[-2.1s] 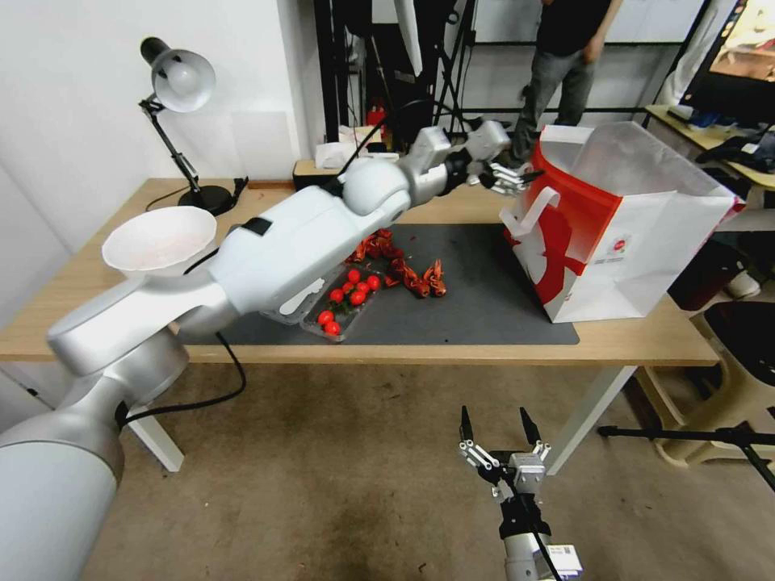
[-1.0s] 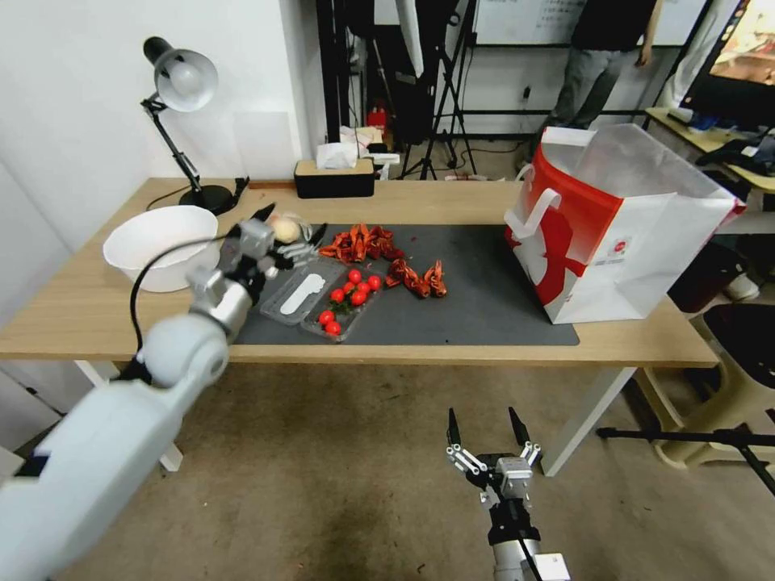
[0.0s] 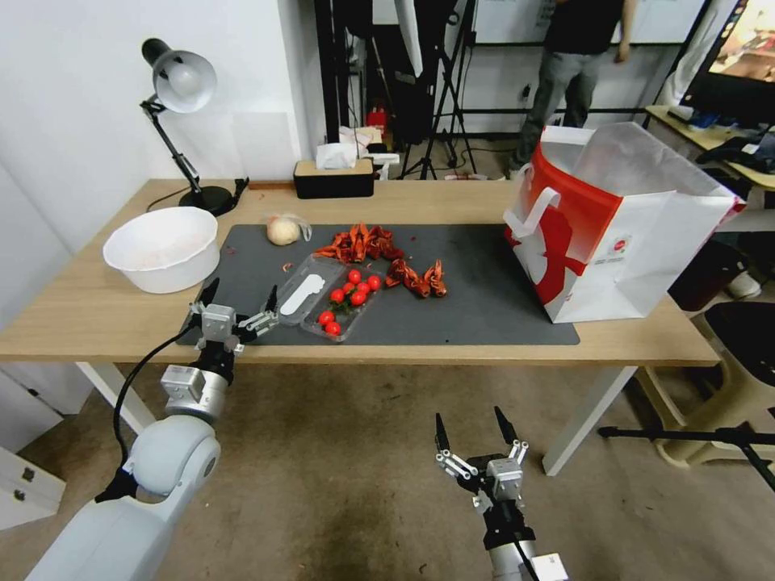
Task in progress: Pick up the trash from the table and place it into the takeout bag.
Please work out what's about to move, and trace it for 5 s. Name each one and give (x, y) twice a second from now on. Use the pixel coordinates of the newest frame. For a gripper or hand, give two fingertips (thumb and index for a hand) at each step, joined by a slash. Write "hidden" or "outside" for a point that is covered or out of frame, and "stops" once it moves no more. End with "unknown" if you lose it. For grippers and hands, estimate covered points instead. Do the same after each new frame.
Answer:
beige bun in plastic wrap: (286, 230) (286, 230) (286, 230) (286, 230) (286, 230) (286, 230) (286, 230) (287, 229) (285, 226) (285, 209) (364, 144)
bystander's hand: (616, 57)/(615, 63) (601, 58)/(600, 65) (598, 59)/(597, 66) (614, 59)/(612, 66) (630, 58)/(627, 65) (605, 57)/(605, 64) (585, 53)/(584, 60) (589, 58)/(587, 64) (615, 57)/(613, 63) (612, 59)/(610, 66) (594, 58)/(592, 65)
robot's left gripper: (239, 250)/(295, 257) (220, 280)/(276, 287) (225, 275)/(280, 282) (246, 255)/(295, 260) (263, 231)/(308, 233) (265, 222)/(308, 222) (267, 223)/(308, 222) (262, 229)/(303, 230) (268, 229)/(291, 229) (280, 218)/(284, 218) (359, 149)/(362, 149)
robot's right gripper: (507, 407)/(450, 408) (497, 407)/(440, 414) (506, 400)/(448, 410) (508, 402)/(450, 410) (512, 401)/(454, 408) (527, 397)/(467, 401) (538, 399)/(477, 400) (536, 401)/(476, 402) (534, 404)/(475, 405) stops

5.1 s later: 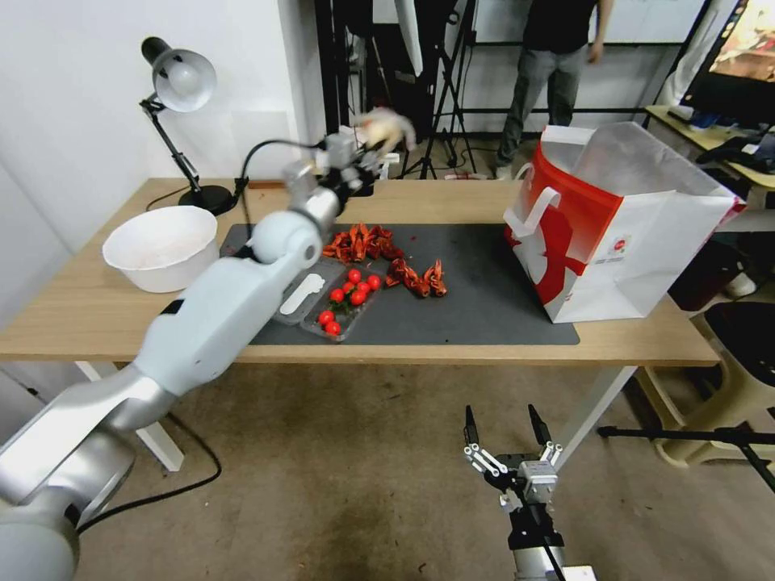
beige bun in plastic wrap: (384, 128) (538, 83) hidden hidden hidden hidden hidden hidden hidden hidden hidden
bystander's hand: (590, 58)/(589, 64) (566, 58)/(566, 65) (583, 59)/(583, 67) (601, 61)/(600, 68) (612, 62)/(611, 69) (592, 62)/(591, 69) (577, 63)/(575, 70) (594, 62)/(592, 69) (621, 61)/(620, 67) (614, 59)/(613, 65) (595, 58)/(594, 65)
robot's left gripper: (378, 139)/(381, 139) (536, 93)/(540, 94) (614, 107)/(618, 109) (626, 130)/(649, 145) (559, 133)/(606, 166) (463, 120)/(517, 141) (345, 182)/(397, 193) (286, 247)/(338, 254) (235, 304)/(292, 308) (231, 351)/(289, 353) (223, 365)/(282, 364)
robot's right gripper: (531, 405)/(470, 406) (533, 407)/(472, 407) (537, 410)/(475, 410) (538, 417)/(475, 417) (528, 412)/(467, 414) (526, 409)/(465, 411) (527, 408)/(466, 411) (528, 405)/(467, 408) (527, 397)/(466, 401) (528, 388)/(467, 390) (534, 382)/(474, 383)

